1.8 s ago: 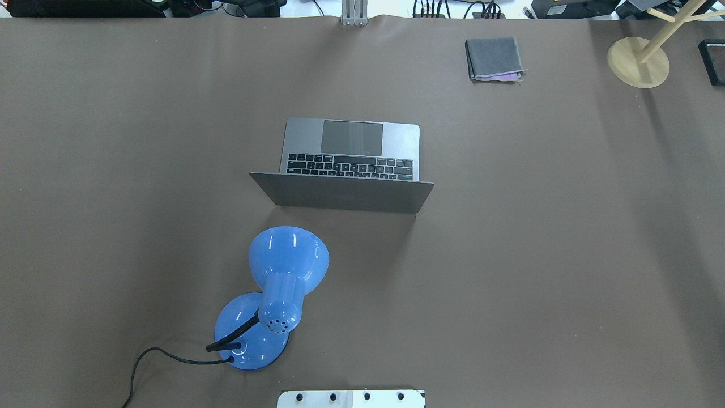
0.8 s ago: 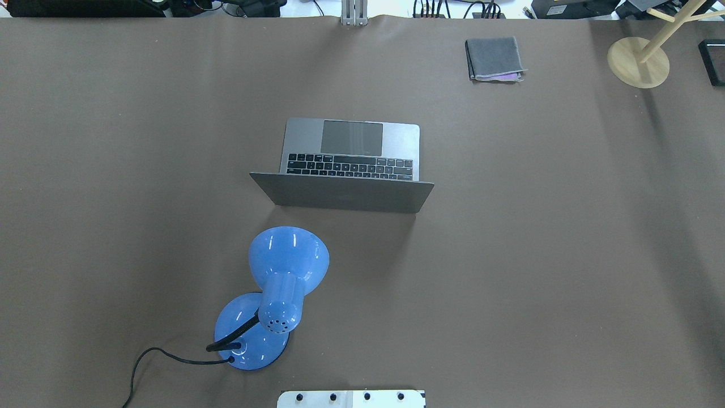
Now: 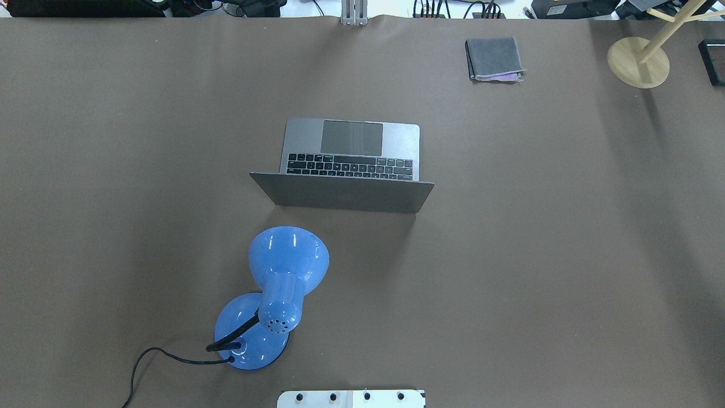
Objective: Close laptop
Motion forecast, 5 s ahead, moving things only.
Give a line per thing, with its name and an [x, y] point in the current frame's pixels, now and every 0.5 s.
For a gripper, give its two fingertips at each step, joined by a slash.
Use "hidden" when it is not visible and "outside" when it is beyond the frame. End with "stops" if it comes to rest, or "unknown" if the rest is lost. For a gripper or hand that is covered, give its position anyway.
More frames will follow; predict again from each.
robot's left gripper: outside outside [87, 135]/[99, 144] [163, 194]/[163, 194] [227, 232]/[227, 232] [261, 232]/[261, 232] [281, 219]/[281, 219] [282, 215]/[282, 215] [274, 185]/[274, 185] [267, 165]/[267, 165] [272, 151]/[272, 151]
robot's right gripper: outside [706, 177]/outside [640, 204]/[644, 204] [578, 236]/[578, 236] [487, 253]/[487, 253] [442, 246]/[442, 246] [438, 238]/[438, 238] [430, 216]/[430, 216] [429, 204]/[429, 204] [425, 199]/[425, 199] [423, 172]/[423, 172]

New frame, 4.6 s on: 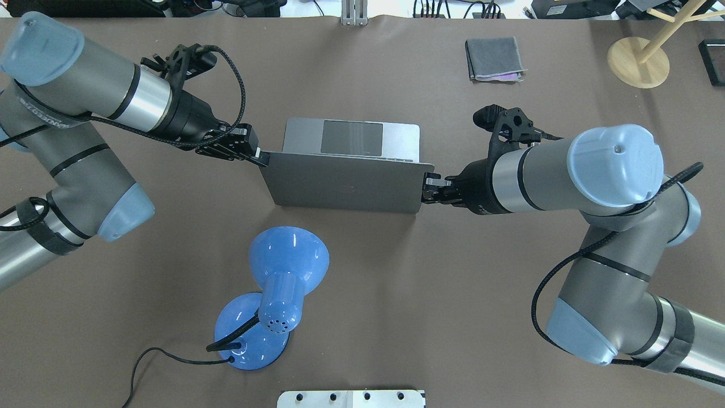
robot's left gripper: [268, 162]/[268, 162] [272, 150]/[272, 150] [275, 147]/[275, 147] [279, 136]/[279, 136] [284, 125]/[284, 125] [286, 120]/[286, 120] [290, 121]/[290, 121] [274, 117]/[274, 117] [172, 108]/[201, 110] outside/[41, 113] outside
robot's right gripper: [424, 197]/[424, 197] [424, 168]/[424, 168] [424, 145]/[424, 145] [419, 137]/[419, 137] [418, 134]/[418, 134] [416, 133]/[416, 133] [420, 132]/[420, 132] [456, 114]/[457, 114] [539, 97]/[572, 99] [682, 128]/outside outside

